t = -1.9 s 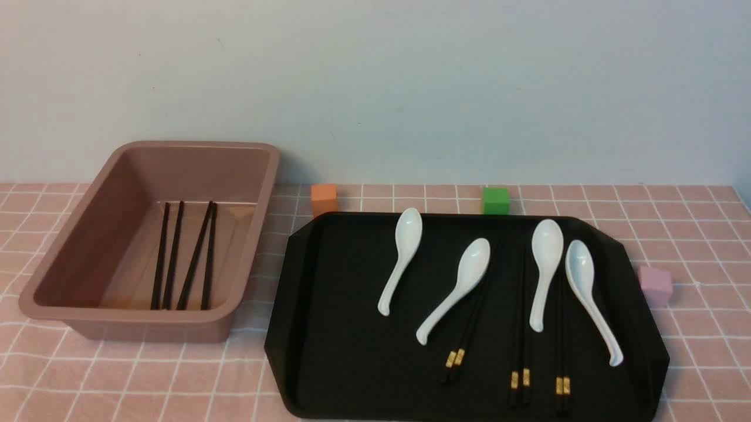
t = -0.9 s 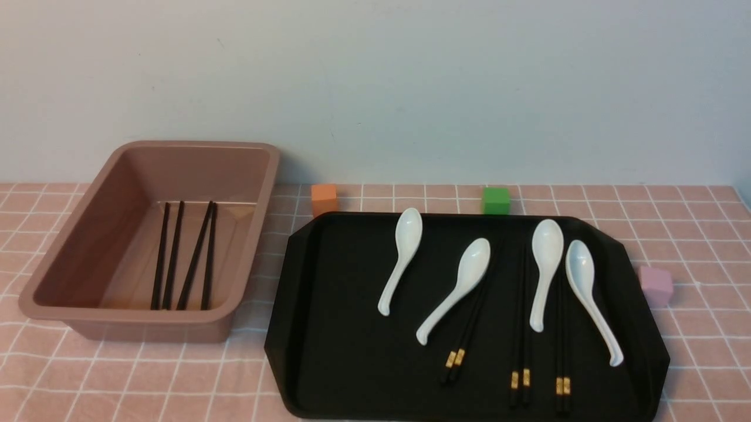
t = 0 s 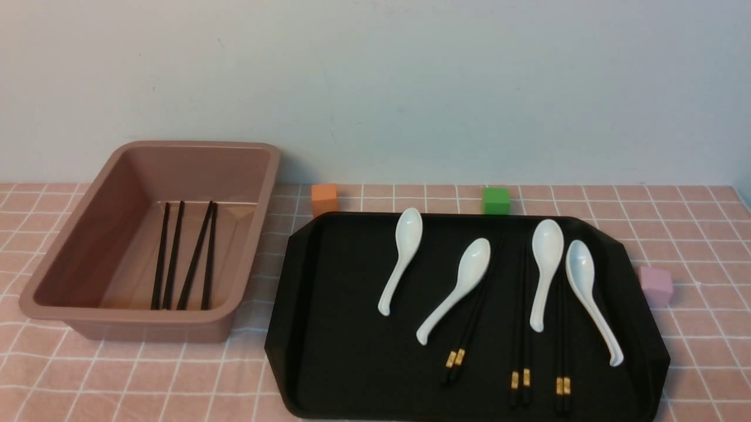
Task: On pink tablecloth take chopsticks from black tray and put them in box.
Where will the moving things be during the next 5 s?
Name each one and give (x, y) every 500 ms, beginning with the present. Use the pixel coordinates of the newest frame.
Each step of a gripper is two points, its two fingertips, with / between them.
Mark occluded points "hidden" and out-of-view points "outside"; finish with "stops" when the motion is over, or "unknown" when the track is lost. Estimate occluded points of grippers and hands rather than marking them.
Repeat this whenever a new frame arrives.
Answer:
pair of black chopsticks with gold bands: (562, 332) (562, 332) (562, 332) (562, 332) (562, 332) (562, 332) (566, 333) (539, 295) (504, 248) (302, 179) (230, 228)
white ceramic spoon: (544, 267) (544, 267) (544, 267) (544, 267) (544, 267) (544, 267) (528, 267) (533, 271) (545, 276) (530, 274) (542, 275)
robot's right gripper: outside outside (675, 390)/(678, 390) (563, 371)/(596, 370) (550, 356)/(590, 361) (542, 357)/(579, 362) (560, 365)/(573, 366) (579, 369)/(593, 369) (587, 306)/(603, 306) (310, 222)/(325, 219) (194, 224)/(208, 222)

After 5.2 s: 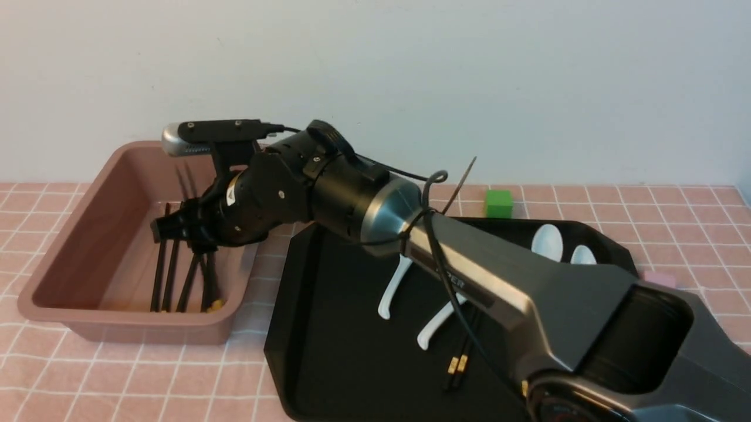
pair of black chopsticks with gold bands: (201, 247) (186, 256) (175, 264) stops
white ceramic spoon: (547, 275) (550, 277) (549, 277) (530, 274) (546, 275) stops
robot's right gripper: (190, 237)/(219, 232) (222, 198)/(256, 186) (363, 99)/(363, 99) (536, 193)/(537, 192) (726, 278)/(727, 277) outside outside stops

